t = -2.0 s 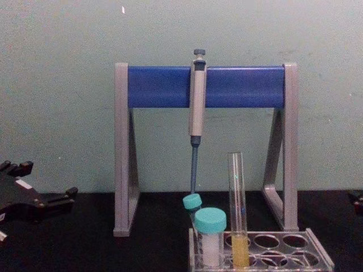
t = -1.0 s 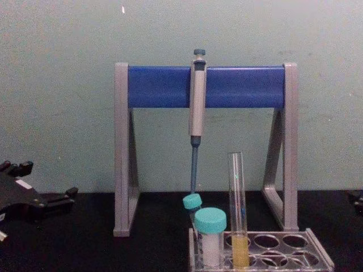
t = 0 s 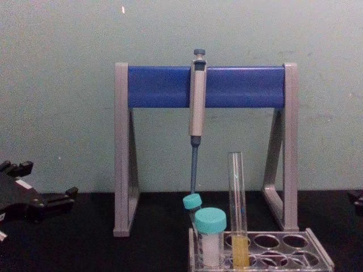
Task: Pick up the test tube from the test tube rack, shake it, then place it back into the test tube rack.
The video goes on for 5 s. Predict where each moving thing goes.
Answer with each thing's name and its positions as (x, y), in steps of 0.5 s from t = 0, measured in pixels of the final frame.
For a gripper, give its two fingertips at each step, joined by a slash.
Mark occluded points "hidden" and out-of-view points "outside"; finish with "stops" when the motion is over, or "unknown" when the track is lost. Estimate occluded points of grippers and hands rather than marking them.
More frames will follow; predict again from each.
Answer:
robot's right gripper: (351, 194)/outside (352, 195)/outside (340, 211)/outside (295, 218)/(335, 198) (248, 206)/(284, 187) (223, 200)/(258, 182) (211, 198)/(245, 182) (210, 203)/(244, 186) (212, 201)/(243, 186) (219, 196)/(236, 188) (225, 194)/(233, 190)

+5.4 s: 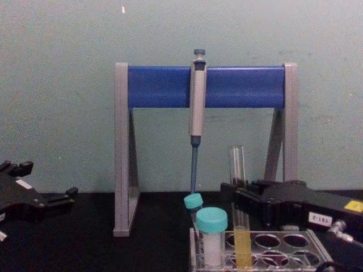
glass test tube with yellow liquid: (241, 211) (247, 188) (252, 165) (257, 143) (265, 133) (283, 142) (272, 143) (267, 142) (280, 143) (286, 141) (262, 126)
robot's right gripper: (225, 189)/(233, 185) (231, 181)/(240, 177) (237, 149)/(245, 145) (247, 105)/(255, 102) (250, 103)/(258, 100) (278, 109)/(286, 105) (259, 115)/(267, 112) (251, 101)/(260, 98) (266, 102)/(275, 99) (272, 114)/(281, 109) (247, 95)/(256, 93)

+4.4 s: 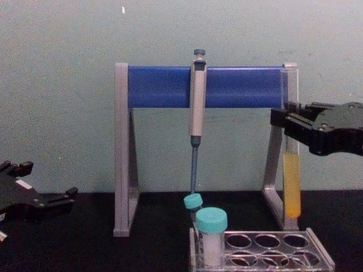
glass test tube with yellow liquid: (291, 143) (267, 129) (267, 124) (283, 124) (289, 139) (267, 138) (258, 125) (263, 124) (265, 123) stops
robot's right gripper: (275, 113)/(284, 108) (251, 103)/(259, 100) (256, 87)/(265, 84) (268, 89)/(277, 86) (282, 111)/(291, 106) (249, 108)/(258, 104) (249, 93)/(258, 90) (254, 92)/(263, 89) stops

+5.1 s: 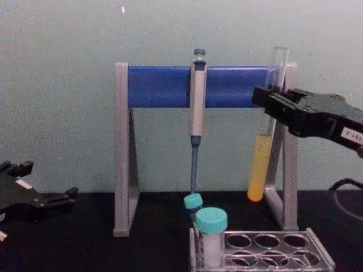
glass test tube with yellow liquid: (267, 125) (264, 143) (262, 170) (258, 183) (254, 196) (250, 205) (247, 214) (246, 219) (244, 219) (236, 218) (236, 218)
robot's right gripper: (258, 92)/(266, 90) (253, 107)/(261, 103) (250, 135)/(258, 131) (247, 148)/(255, 143) (242, 161)/(250, 156) (238, 174)/(246, 169) (233, 187)/(241, 182) (232, 196)/(240, 191) (232, 196)/(240, 191) (223, 200)/(245, 186) (218, 204)/(252, 183)

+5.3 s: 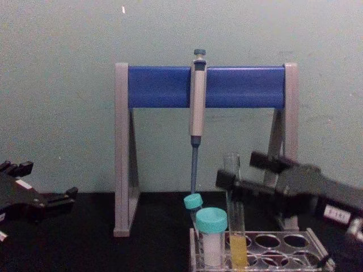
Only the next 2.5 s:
robot's right gripper: (219, 179)/(253, 159) (266, 92)/(304, 77) (323, 125)/outside (329, 198)/outside (326, 229)/outside (326, 227)/outside

